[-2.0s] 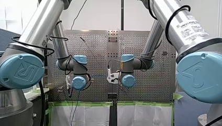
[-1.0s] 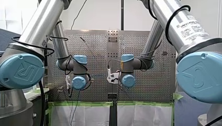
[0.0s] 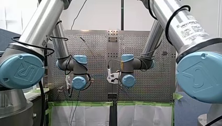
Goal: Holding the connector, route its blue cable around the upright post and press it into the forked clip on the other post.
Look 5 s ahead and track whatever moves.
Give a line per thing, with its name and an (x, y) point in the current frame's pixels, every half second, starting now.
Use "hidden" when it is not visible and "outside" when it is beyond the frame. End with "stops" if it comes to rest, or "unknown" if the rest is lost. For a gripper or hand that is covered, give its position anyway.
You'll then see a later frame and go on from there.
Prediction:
blue cable with connector: (78, 97) (78, 97) (78, 97) (78, 97) (78, 97) (78, 97) (78, 97) (78, 97) (78, 96) (78, 94) (78, 91)
robot's left gripper: (87, 77) (87, 77) (87, 77) (87, 77) (87, 77) (87, 77) (87, 77) (88, 78) (87, 82) (88, 78) (86, 67)
robot's right gripper: (119, 74) (119, 74) (119, 74) (119, 74) (119, 74) (119, 74) (119, 74) (122, 76) (122, 77) (121, 74) (118, 61)

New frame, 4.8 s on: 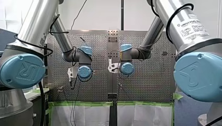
blue cable with connector: (78, 93) (77, 87) (76, 82) (74, 78) (71, 73) (70, 73) (69, 73) (68, 74) (67, 76) (68, 77) (69, 78)
robot's left gripper: (87, 71) (85, 60) (82, 48) (80, 35) (77, 21) (74, 16) (74, 23) (71, 32) (67, 35) (66, 37) (72, 41)
robot's right gripper: (120, 67) (116, 53) (114, 44) (112, 42) (111, 36) (110, 30) (110, 30) (109, 32) (109, 34) (111, 36) (113, 37)

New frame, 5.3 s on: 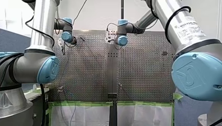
blue cable with connector: (70, 78) (70, 79) (71, 80) (72, 80) (73, 80) (73, 79) (74, 79) (75, 78) (75, 78) (77, 78) (79, 77)
robot's left gripper: (74, 42) (75, 45) (76, 46) (76, 47) (77, 49) stops
robot's right gripper: (113, 39) (113, 46) (113, 54) (112, 61) (111, 71) (112, 80) (113, 89) (117, 97) (121, 108) (126, 121) (128, 125)

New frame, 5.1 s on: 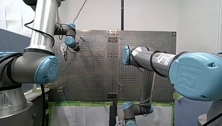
blue cable with connector: (80, 77) (81, 77) (82, 77) (83, 76) (84, 76) (84, 74) stops
robot's left gripper: (77, 49) (77, 49) (77, 49) (76, 49) (76, 49) (76, 49) (76, 49) (77, 49) (76, 50) (72, 52) (68, 45)
robot's right gripper: (129, 123) (131, 116) (134, 110) (136, 107) (135, 96) (137, 88) (139, 80) (140, 84) stops

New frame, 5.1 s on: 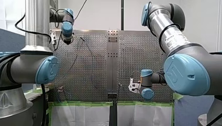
robot's left gripper: (67, 42) (71, 29) (75, 14) (76, 18) (79, 32) (79, 32) (76, 32) (75, 32) (81, 32) (83, 38) (84, 44)

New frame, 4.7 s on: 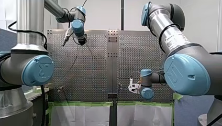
robot's left gripper: (83, 43) (85, 42) (86, 40) (88, 42) (88, 42) (90, 42) (91, 45) (92, 52) (92, 55) (92, 63) (93, 73)

